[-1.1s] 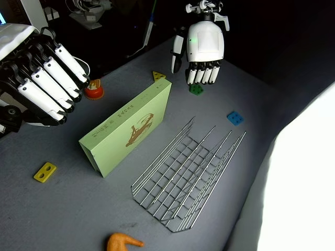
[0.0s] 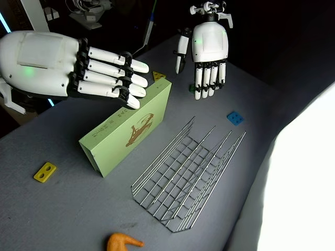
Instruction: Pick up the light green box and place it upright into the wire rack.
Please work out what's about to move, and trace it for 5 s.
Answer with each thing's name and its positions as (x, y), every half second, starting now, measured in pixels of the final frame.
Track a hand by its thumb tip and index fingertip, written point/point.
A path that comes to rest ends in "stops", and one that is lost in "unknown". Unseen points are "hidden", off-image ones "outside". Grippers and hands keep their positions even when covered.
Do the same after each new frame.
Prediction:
light green box: (127, 125) (127, 125) (127, 125) (127, 125) (127, 125) (124, 125) (121, 115) (122, 104) (133, 108) (150, 120) (157, 123)
left robot hand: (71, 86)/(149, 68) (92, 101)/(167, 98) (101, 104)/(172, 104) (104, 106)/(171, 110) (105, 111)/(169, 116) (111, 113)/(151, 118) (112, 104)/(142, 109) (111, 92)/(145, 97) (121, 93)/(161, 97) (139, 105)/(180, 107) (149, 108)/(186, 109)

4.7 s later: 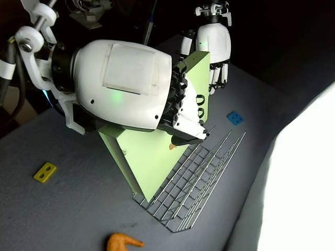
light green box: (156, 124) (158, 123) (165, 128) (166, 134) (166, 140) (167, 146) (167, 152) (170, 154) (172, 154) stops
left robot hand: (147, 107)/(186, 108) (151, 109)/(187, 110) (158, 116)/(191, 119) (158, 122)/(190, 127) (159, 128)/(188, 134) (159, 134)/(188, 141) (157, 140)/(191, 145) (155, 141)/(197, 146) (153, 132)/(220, 135) (127, 124)/(205, 124) (107, 119)/(189, 117)

